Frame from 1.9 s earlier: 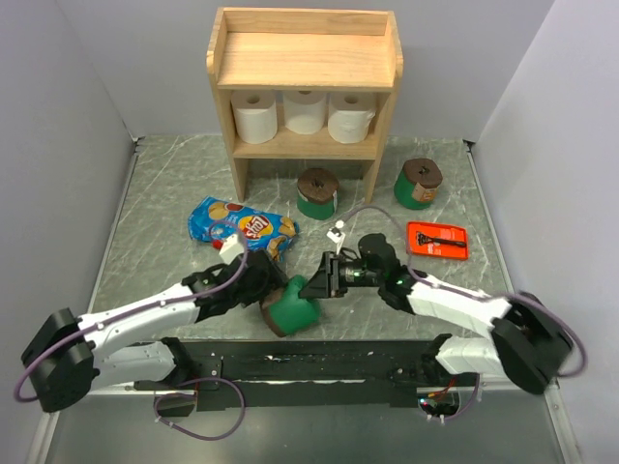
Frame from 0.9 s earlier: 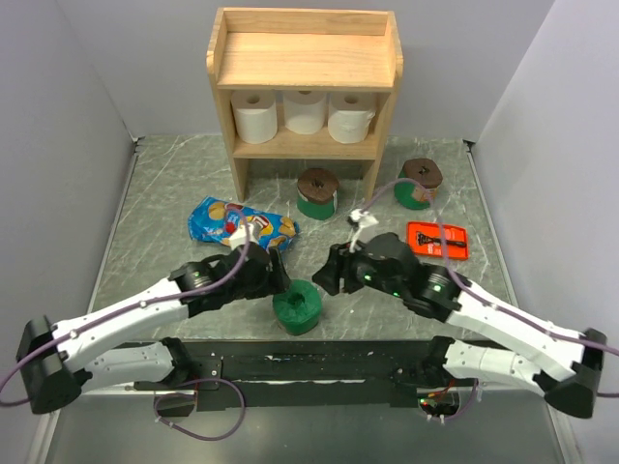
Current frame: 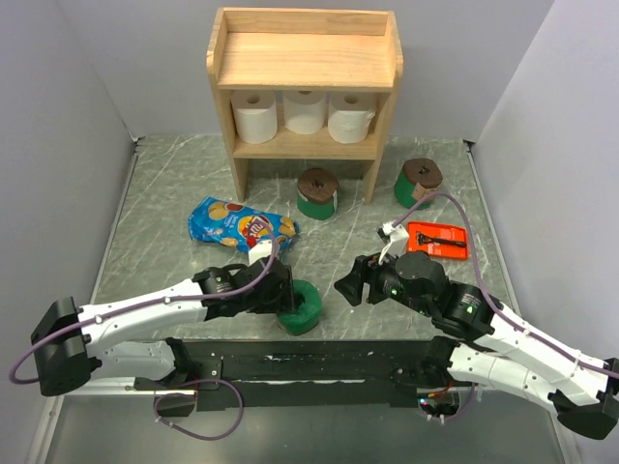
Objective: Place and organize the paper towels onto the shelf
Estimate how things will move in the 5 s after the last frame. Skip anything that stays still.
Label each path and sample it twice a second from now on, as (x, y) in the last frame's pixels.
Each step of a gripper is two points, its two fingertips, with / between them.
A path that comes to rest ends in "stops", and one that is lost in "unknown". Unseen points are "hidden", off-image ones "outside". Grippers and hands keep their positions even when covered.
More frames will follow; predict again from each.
green and brown wrapped paper roll: (300, 307) (301, 309) (285, 242) (254, 124) (241, 68) (238, 48) (243, 48) (249, 48) (253, 35) stops
robot's left gripper: (271, 303)/(295, 302) (279, 304)/(296, 304) (280, 254)/(297, 253) (226, 126)/(243, 119) (214, 71)/(231, 64) (213, 54)/(230, 48) (221, 55)/(238, 50) (220, 53)/(242, 45) (211, 31)/(239, 20) (209, 65)/(242, 56) (206, 191)/(238, 188)
robot's right gripper: (335, 283)/(357, 274) (337, 284)/(360, 275) (349, 288)/(375, 278) (359, 289)/(385, 278) (360, 291)/(387, 280) (361, 291)/(387, 281) (362, 292)/(388, 281) (364, 290)/(390, 279) (367, 289)/(393, 278) (366, 280)/(394, 272) (371, 223)/(406, 227)

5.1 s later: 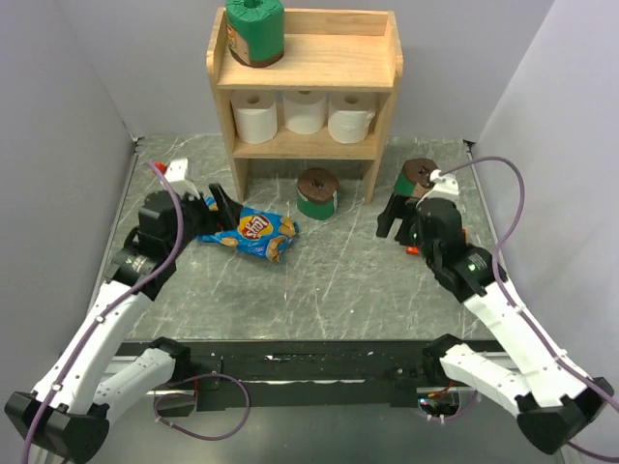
green and brown wrapped paper roll: (418, 184) (418, 184) (418, 184) (418, 184) (418, 184) (418, 184) (415, 188) (386, 207) (339, 229) (313, 230) (310, 232)
robot's left gripper: (208, 208)/(240, 205) (204, 213)/(235, 211) (208, 214)/(239, 212) (208, 214)/(239, 212) (208, 214)/(239, 212) (209, 214)/(240, 212) (210, 214)/(241, 213) (233, 221)/(258, 221) (274, 244)/(288, 249) (289, 234)/(300, 251) (296, 238)/(304, 255)
robot's right gripper: (380, 216)/(415, 222) (419, 172)/(446, 183) (433, 169)/(456, 180) (428, 168)/(450, 179) (424, 173)/(444, 183) (424, 176)/(438, 183) (423, 182)/(435, 188) (417, 199)/(427, 207) (348, 226)/(354, 230) (333, 223)/(333, 228) (329, 224)/(328, 230)

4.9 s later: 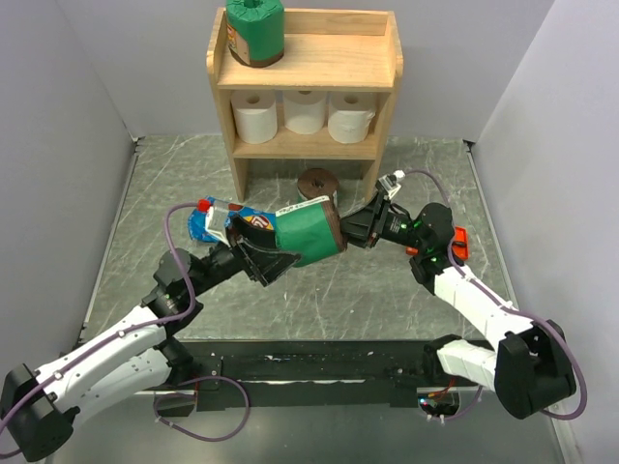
green and brown wrapped paper roll: (310, 231) (310, 234) (314, 239) (314, 243) (326, 253) (333, 259) (335, 258) (335, 258) (335, 258) (332, 256) (331, 251)
robot's left gripper: (293, 236)/(301, 253) (301, 241)/(309, 252) (307, 243)/(312, 250) (313, 246)/(323, 250) (330, 257)/(345, 262) (330, 236)/(361, 246) (258, 206)/(293, 213) (234, 220)/(269, 229) (228, 218)/(264, 227) (226, 218)/(262, 226) (216, 215)/(254, 221)
robot's right gripper: (330, 225)/(328, 230) (328, 228)/(327, 235) (340, 231)/(345, 241) (369, 232)/(386, 241) (380, 239)/(402, 247) (380, 241)/(401, 249) (366, 240)/(385, 249) (349, 246)/(370, 255) (339, 251)/(359, 259) (338, 249)/(352, 254) (337, 243)/(351, 247)

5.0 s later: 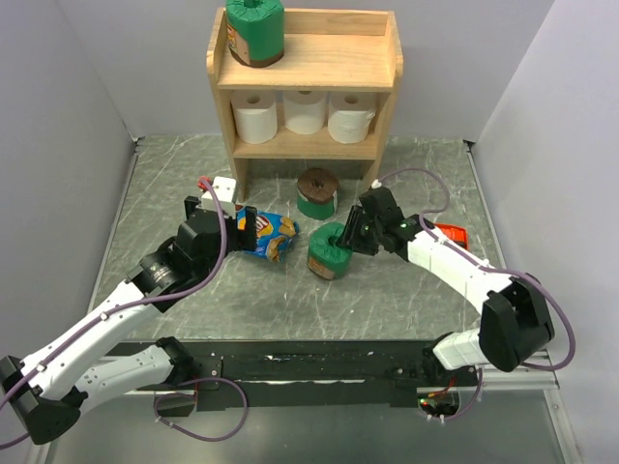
green and brown wrapped paper roll: (331, 250) (334, 167) (345, 69) (342, 47) (335, 41) (328, 35) (323, 33) (315, 30) stops
robot's left gripper: (216, 215)/(254, 221) (210, 216)/(248, 220) (210, 216)/(248, 220) (210, 216)/(248, 220) (210, 215)/(248, 220) (210, 216)/(248, 220) (210, 216)/(248, 220) (210, 216)/(249, 220) (208, 215)/(247, 219) (200, 214)/(239, 216) (188, 212)/(228, 211)
robot's right gripper: (337, 243)/(351, 247) (339, 164)/(352, 169) (363, 59)/(376, 68) (361, 38)/(372, 48) (347, 39)/(358, 51) (340, 26)/(354, 43) (335, 22)/(351, 40) (331, 26)/(348, 44) (324, 58)/(347, 66) (318, 155)/(344, 148) (303, 196)/(323, 182)

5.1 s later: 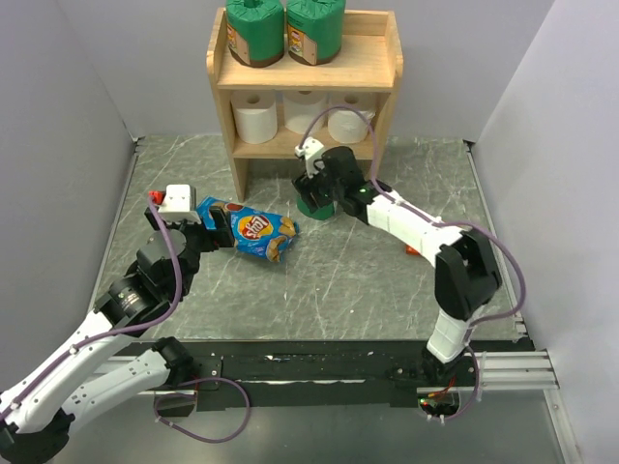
green and brown wrapped paper roll: (317, 193) (317, 193) (317, 193) (317, 193) (318, 204) (321, 249) (333, 257) (341, 254) stops
robot's right gripper: (302, 199)/(320, 183) (300, 198)/(317, 181) (302, 201)/(318, 185) (303, 198)/(317, 184) (306, 202)/(315, 194) (318, 255)/(326, 250) (336, 240)/(360, 234) (322, 235)/(354, 227) (322, 246)/(349, 234) stops

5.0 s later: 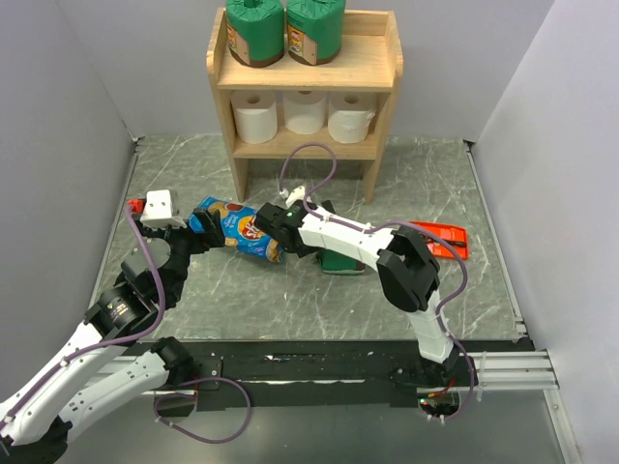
green and brown wrapped paper roll: (341, 254) (346, 256) (361, 259) (375, 258) (384, 261) (386, 262) (385, 262) (376, 247) (362, 224) (350, 197) (355, 110)
robot's right gripper: (318, 245)/(346, 233) (330, 247)/(350, 237) (348, 249)/(367, 243) (369, 244)/(395, 247) (380, 241)/(409, 246) (371, 249)/(397, 245) (364, 266)/(388, 256) (368, 265)/(387, 256) (362, 270)/(373, 260) (341, 212)/(351, 198) (343, 125)/(356, 108)

